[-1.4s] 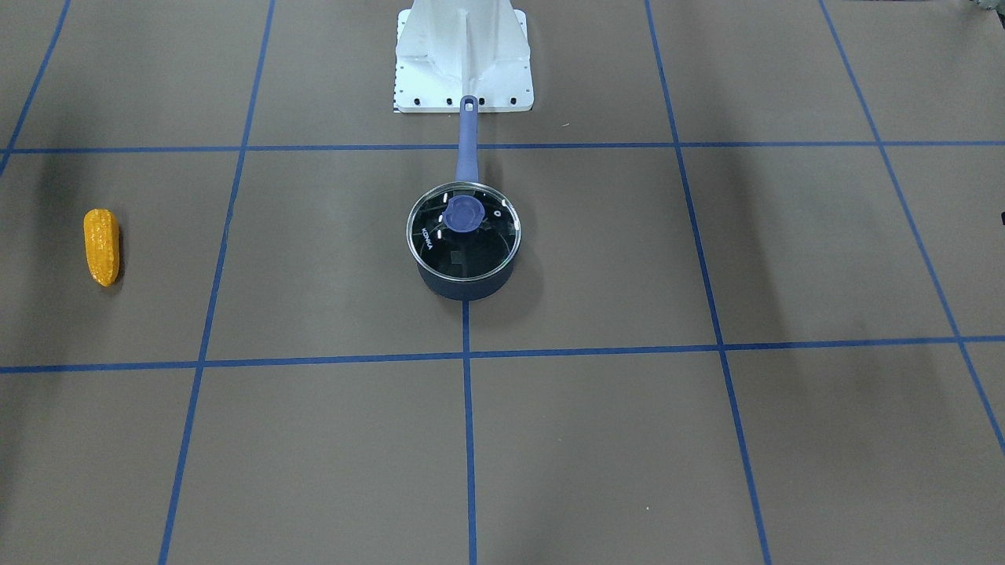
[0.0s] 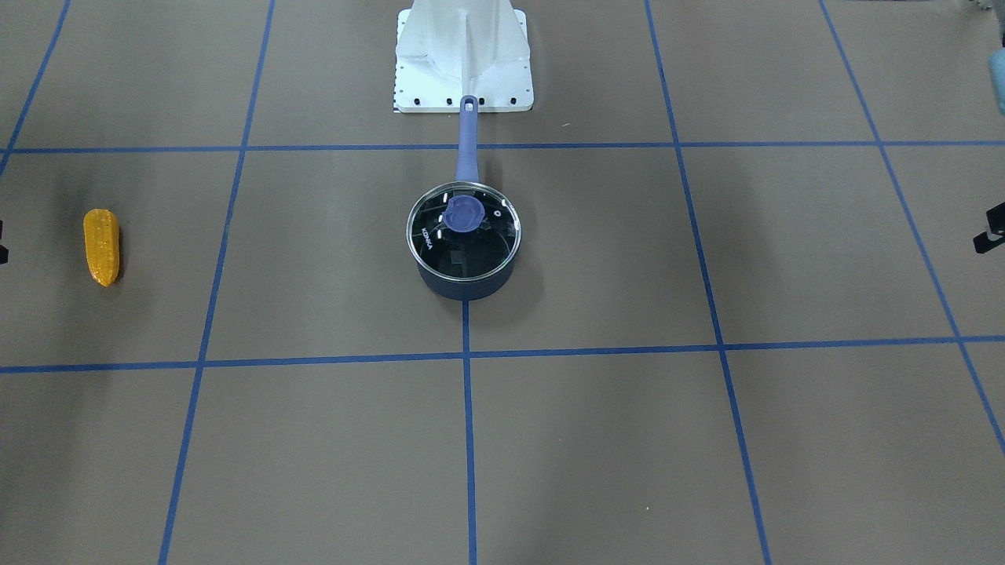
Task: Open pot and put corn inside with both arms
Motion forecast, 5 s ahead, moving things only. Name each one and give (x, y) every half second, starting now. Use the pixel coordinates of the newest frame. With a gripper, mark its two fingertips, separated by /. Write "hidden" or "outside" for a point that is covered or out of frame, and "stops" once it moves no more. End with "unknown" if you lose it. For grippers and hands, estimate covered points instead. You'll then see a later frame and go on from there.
robot's left gripper: outside/(982, 249) (956, 255)/(881, 246) (808, 252)/(734, 239) (693, 256)/(620, 237) (612, 249)/(543, 229) (561, 236)/(493, 222) (549, 231)/(481, 220) stops
robot's right gripper: (5, 259)/outside outside (9, 264)/outside (39, 257)/outside (48, 247)/outside (84, 241)/(21, 257) (116, 239)/(55, 256) (120, 234)/(61, 251) (126, 232)/(73, 248) (124, 236)/(78, 249) (127, 236)/(91, 248)

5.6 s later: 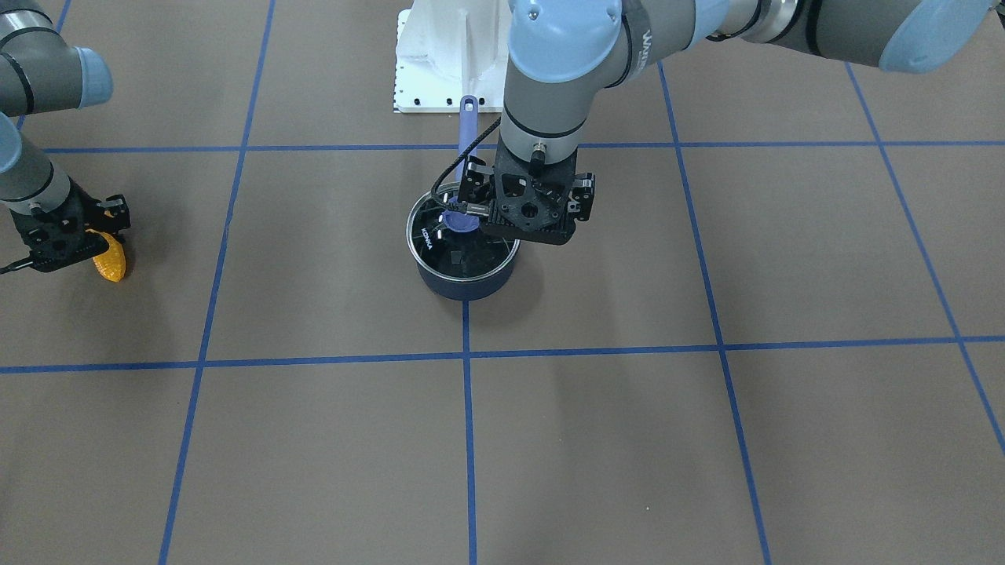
yellow corn cob: (105, 248) (108, 249) (131, 253) (159, 258) (186, 262) (189, 262) (194, 261) (201, 260) (208, 258) (226, 254) (274, 240)
glass lid with blue knob: (463, 229) (463, 229) (463, 229) (463, 229) (463, 229) (463, 229) (463, 230) (463, 233) (463, 235) (472, 242) (503, 258)
robot's left gripper: (553, 233)/(485, 222) (552, 231)/(484, 222) (530, 222)/(465, 212) (503, 215)/(442, 200) (490, 225)/(432, 209) (490, 231)/(433, 215) (487, 231)/(433, 216) (479, 229)/(441, 220) (478, 228)/(440, 218) (486, 236)/(446, 227) (522, 252)/(480, 241)
robot's right gripper: (122, 239)/(94, 249) (124, 240)/(97, 250) (145, 243)/(117, 255) (187, 247)/(157, 258) (205, 246)/(175, 258) (209, 246)/(179, 258) (210, 245)/(181, 258) (211, 245)/(181, 258) (213, 244)/(184, 257) (237, 237)/(209, 251) (287, 222)/(261, 238)

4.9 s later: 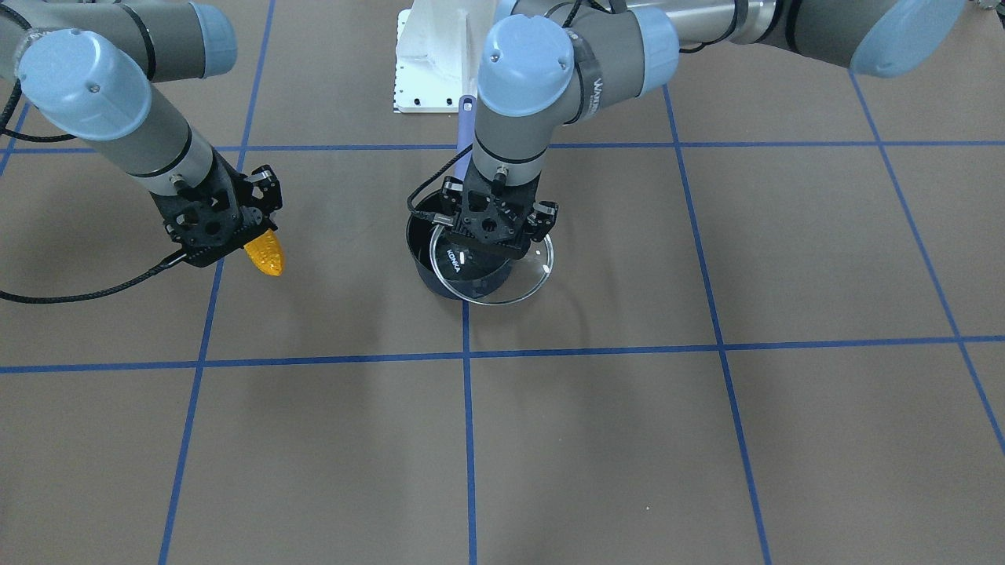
yellow corn cob: (259, 245) (331, 221) (390, 210) (420, 225) (450, 239) (463, 247) stops
glass lid with blue knob: (492, 256) (548, 268) (603, 278) (658, 282) (713, 287) (755, 282) (784, 268) (813, 254) stops
robot's left gripper: (510, 249)/(469, 239) (568, 261)/(525, 248) (649, 279)/(606, 265) (700, 287)/(658, 272) (735, 290)/(694, 274) (792, 286)/(753, 271) (825, 267)/(790, 252) (838, 254)/(803, 240) stops
robot's right gripper: (273, 226)/(246, 242) (353, 200)/(327, 214) (427, 185)/(401, 199) (475, 206)/(450, 220) (484, 208)/(457, 224) (495, 196)/(443, 227) (483, 207)/(427, 239) (469, 217)/(413, 249) (460, 219)/(403, 251) (454, 222)/(397, 254) (452, 223)/(395, 255)

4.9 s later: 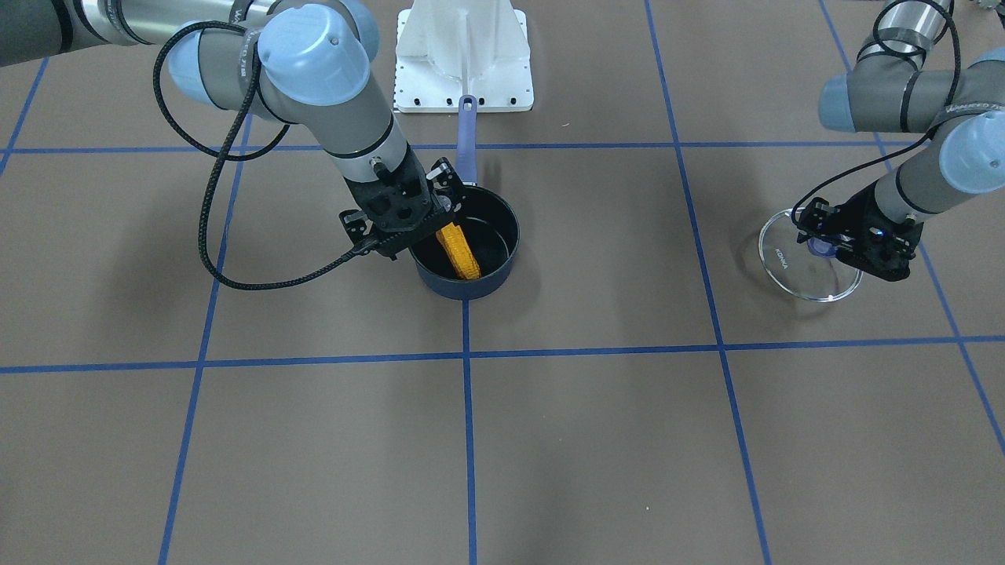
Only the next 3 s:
robot's left gripper: (837, 255)/(800, 240) (844, 257)/(793, 236) (875, 264)/(821, 245) (947, 269)/(887, 254) (999, 267)/(936, 251) outside/(960, 247) outside/(967, 239)
robot's right gripper: (452, 223)/(395, 255) (446, 227)/(390, 259) (371, 236)/(308, 268) (261, 269)/(188, 292) (127, 288)/(48, 298) outside outside

